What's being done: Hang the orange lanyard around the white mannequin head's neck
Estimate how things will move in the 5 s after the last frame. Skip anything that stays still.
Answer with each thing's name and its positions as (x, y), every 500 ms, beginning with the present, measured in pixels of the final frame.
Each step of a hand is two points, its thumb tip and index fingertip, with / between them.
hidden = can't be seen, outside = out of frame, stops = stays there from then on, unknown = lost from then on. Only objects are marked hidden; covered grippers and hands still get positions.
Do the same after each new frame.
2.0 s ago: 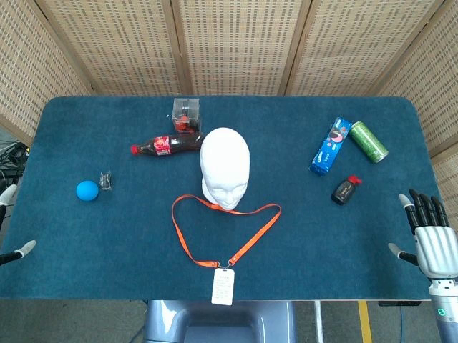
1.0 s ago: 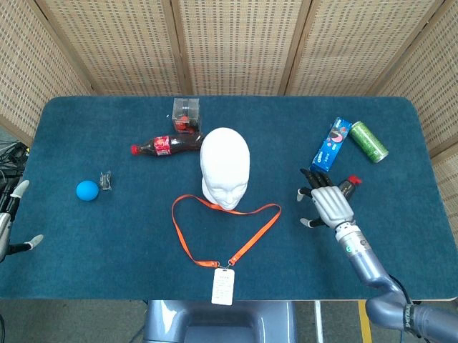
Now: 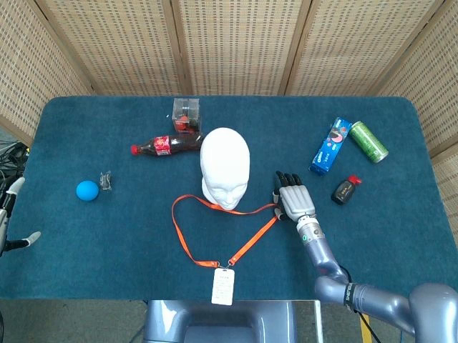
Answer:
orange lanyard with white badge: (225, 249) (225, 249) (225, 250) (225, 250) (225, 250) (225, 250) (225, 249) (225, 249) (224, 250) (223, 249) (224, 238)
left hand: (40, 233)/(24, 178) (39, 232)/(22, 177) (59, 228)/(50, 176) (113, 216)/(116, 176) (165, 202)/(172, 183) (178, 200)/(184, 190) (186, 202)/(191, 191) (187, 200)/(190, 195) (183, 200)/(185, 198) (173, 200)/(176, 198) (168, 191)/(171, 189)
right hand: (276, 209)/(276, 202) (274, 208)/(274, 204) (274, 208)/(274, 205) (274, 209)/(275, 205) (273, 208)/(274, 205) (274, 207)/(274, 204) (276, 205)/(276, 202) (278, 204)/(278, 200) (279, 206)/(279, 203) (275, 208)/(275, 205) (270, 200)/(270, 195)

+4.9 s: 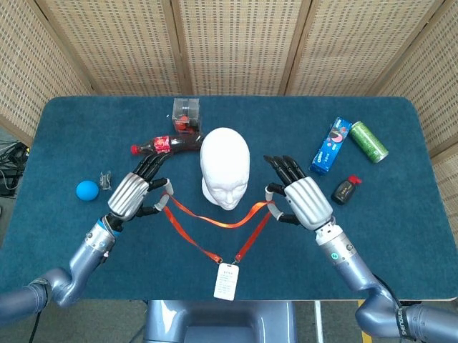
orange lanyard with white badge: (223, 244) (230, 213) (238, 183) (241, 166) (241, 179) (241, 183) stops
left hand: (167, 196)/(171, 194) (169, 174)/(172, 171) (171, 152)/(175, 149) (170, 140)/(174, 137) (171, 145)/(161, 98) (136, 162)/(125, 104) (90, 195)/(77, 138) (62, 221)/(47, 165) (63, 220)/(50, 165) stops
right hand: (269, 204)/(268, 200) (275, 180)/(275, 176) (287, 149)/(288, 145) (288, 127)/(289, 123) (287, 133)/(295, 85) (319, 147)/(332, 88) (345, 179)/(345, 136) (334, 208)/(321, 187) (295, 214)/(284, 198) (284, 215)/(275, 200) (282, 218)/(273, 204)

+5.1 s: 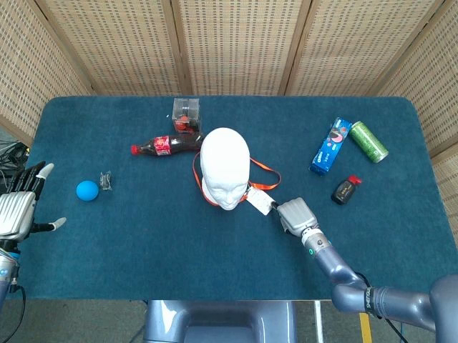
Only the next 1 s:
orange lanyard with white badge: (241, 184) (243, 193) (245, 202)
right hand: (281, 219)/(273, 204) (276, 235)/(266, 222) (278, 256)/(266, 244)

